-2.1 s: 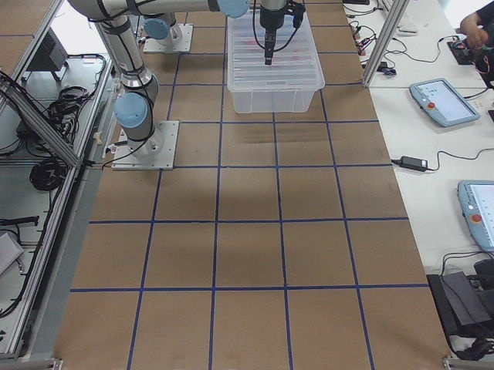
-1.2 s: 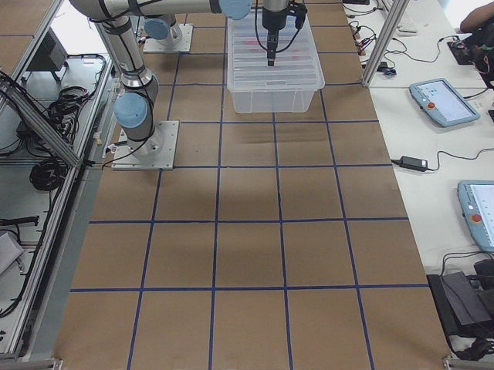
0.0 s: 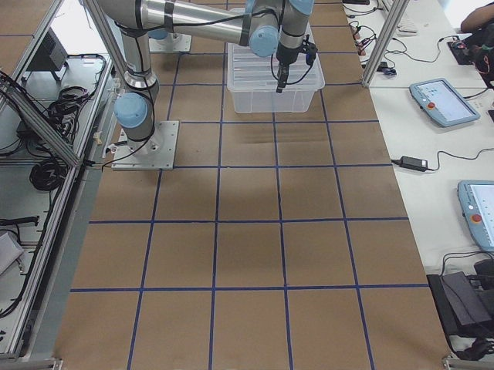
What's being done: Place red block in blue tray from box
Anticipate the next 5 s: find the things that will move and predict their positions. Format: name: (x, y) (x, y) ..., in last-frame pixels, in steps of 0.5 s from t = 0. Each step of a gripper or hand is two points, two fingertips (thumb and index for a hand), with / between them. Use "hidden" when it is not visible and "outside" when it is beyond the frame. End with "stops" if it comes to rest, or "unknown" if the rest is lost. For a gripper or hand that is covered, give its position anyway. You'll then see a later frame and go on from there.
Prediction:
clear plastic box lid: (273, 48) (273, 48) (273, 48) (273, 50) (274, 55) (274, 61) (275, 67) (275, 72) (276, 77) (276, 80) (276, 81)
human hand: outside outside (475, 48)/(471, 50) (470, 45)/(466, 48) (466, 42)/(461, 43) stops
robot's left gripper: outside outside outside outside outside outside outside outside outside/(272, 9) (265, 17)/(270, 27) (265, 27)/(270, 36)
robot's right gripper: (279, 77)/(278, 92) (279, 86)/(278, 100) (280, 88)/(279, 103) (281, 91)/(281, 106) (283, 96)/(284, 111) (286, 103)/(287, 119) (288, 110)/(289, 126) (289, 118)/(292, 134) (289, 124)/(292, 141) (289, 128)/(293, 145) (291, 120)/(295, 137)

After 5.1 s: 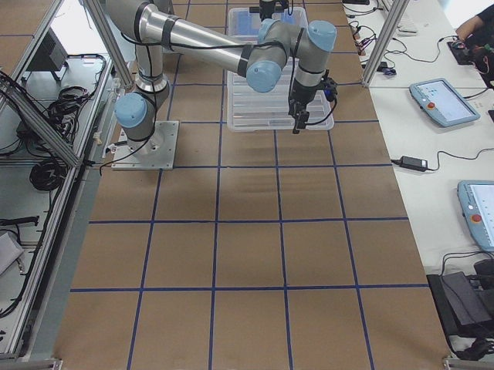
robot's left gripper: (265, 28)/(270, 37) (265, 34)/(271, 43) (266, 42)/(272, 51) (267, 47)/(272, 54) (269, 46)/(271, 49) (270, 32)/(272, 35) (270, 16)/(272, 19) outside outside/(269, 0) (266, 11)/(267, 13) (264, 18)/(265, 21)
robot's right gripper: (291, 115)/(295, 133) (292, 98)/(296, 116) (292, 94)/(298, 110) (292, 92)/(297, 108) (292, 90)/(297, 107) (292, 90)/(298, 106) (292, 91)/(297, 108) (291, 93)/(297, 110) (297, 107)/(301, 124) (297, 115)/(301, 133) (297, 123)/(300, 141)

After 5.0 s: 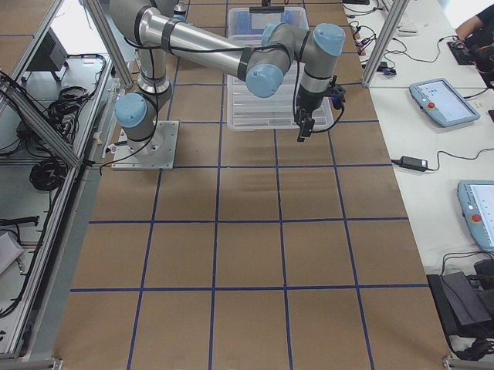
clear plastic box lid: (276, 81) (276, 81) (276, 81) (276, 81) (276, 81) (276, 81) (276, 72) (275, 64) (275, 58) (274, 54) (274, 51)
robot's left gripper: (264, 18)/(265, 21) (269, 11)/(271, 17) outside/(274, 4) outside outside outside outside outside outside outside outside
robot's right gripper: (297, 123)/(300, 141) (295, 129)/(297, 148) (291, 133)/(293, 152) (290, 136)/(291, 155) (285, 138)/(285, 157) (284, 134)/(284, 152) (284, 124)/(285, 141) (285, 111)/(285, 127) (285, 99)/(284, 114) (284, 94)/(284, 110) (284, 93)/(283, 108)

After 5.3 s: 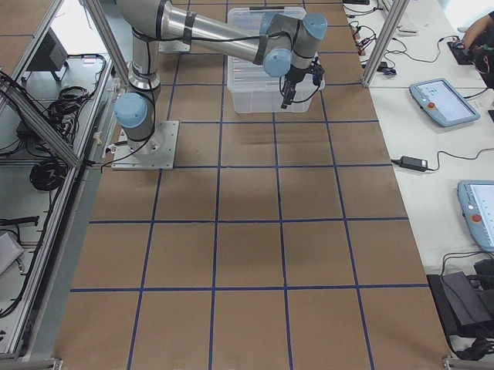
robot's right gripper: (284, 92)/(283, 107) (284, 90)/(284, 105) (294, 88)/(293, 104) (292, 66)/(291, 82) (274, 52)/(274, 68) (267, 49)/(266, 65) (265, 44)/(265, 61) (260, 45)/(260, 62) (255, 51)/(254, 67) stops

